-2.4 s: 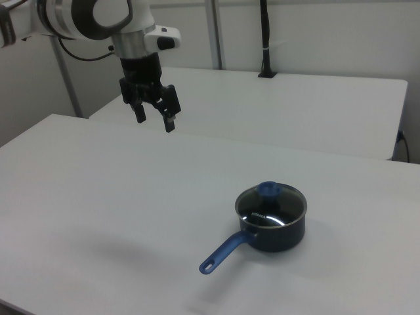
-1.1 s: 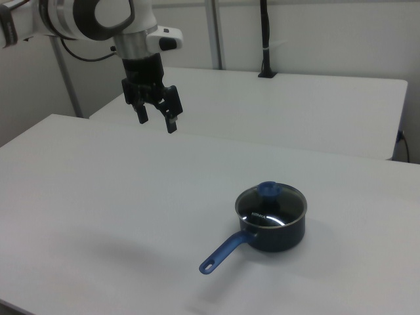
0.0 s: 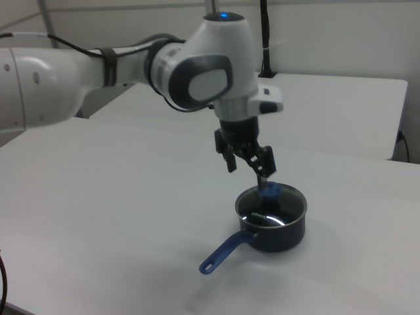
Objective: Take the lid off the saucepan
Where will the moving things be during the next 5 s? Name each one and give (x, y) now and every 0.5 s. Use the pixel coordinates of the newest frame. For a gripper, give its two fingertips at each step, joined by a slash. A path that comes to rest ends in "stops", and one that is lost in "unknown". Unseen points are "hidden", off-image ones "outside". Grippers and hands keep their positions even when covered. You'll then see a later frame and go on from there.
gripper: (262, 186)/(234, 172) (278, 199)/(251, 183) (283, 201)/(257, 185) (286, 198)/(262, 184) (286, 197)/(263, 183) (281, 200)/(257, 186) (278, 200)/(260, 190) (277, 200)/(261, 190) (279, 194)/(262, 184) (278, 188)/(258, 178) (279, 193)/(253, 180)

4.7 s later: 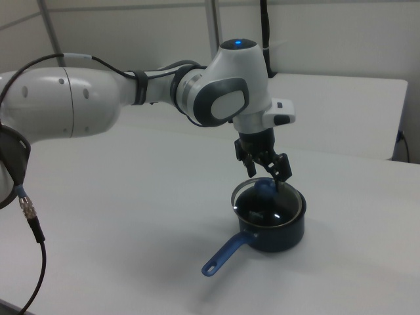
gripper: (280, 190)/(254, 177) (278, 197)/(252, 184) (278, 200)/(252, 186) (280, 203)/(255, 187) (284, 205)/(259, 187) (278, 207)/(253, 189) (278, 206)/(254, 189) (278, 205)/(254, 188) (279, 203)/(254, 185) (280, 200)/(255, 183) (278, 200)/(257, 184)

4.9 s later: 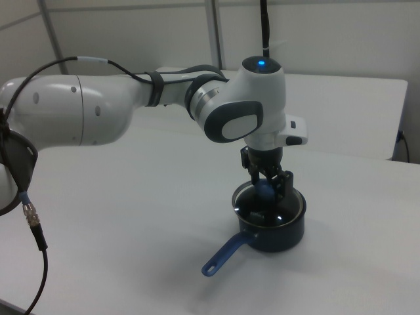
glass lid with blue knob: (267, 203) (267, 203) (267, 203) (266, 201) (258, 190) (250, 179) (237, 170) (200, 175) (177, 185) (163, 198) (150, 209)
gripper: (278, 200)/(257, 184) (276, 199)/(257, 185) (276, 200)/(258, 187) (276, 200)/(258, 187) (278, 197)/(260, 184) (275, 185)/(256, 174) (245, 160)/(225, 154) (207, 167)/(189, 161) (179, 176)/(164, 169) (169, 190)/(154, 184) (153, 201)/(137, 195)

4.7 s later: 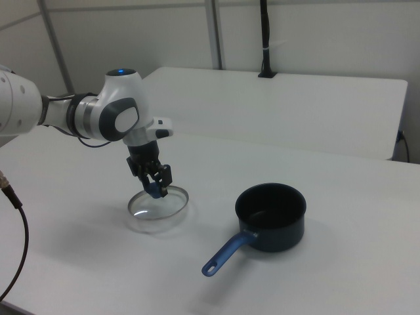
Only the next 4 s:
glass lid with blue knob: (158, 201) (147, 213) (141, 220) (142, 222) (142, 223) stops
gripper: (164, 195)/(149, 189) (148, 205)/(132, 200) (147, 213)/(131, 209) (147, 215)/(131, 210) (148, 215)/(131, 211) (147, 221)/(129, 217) (151, 220)/(126, 214) (160, 180)/(136, 173) (155, 151)/(130, 144)

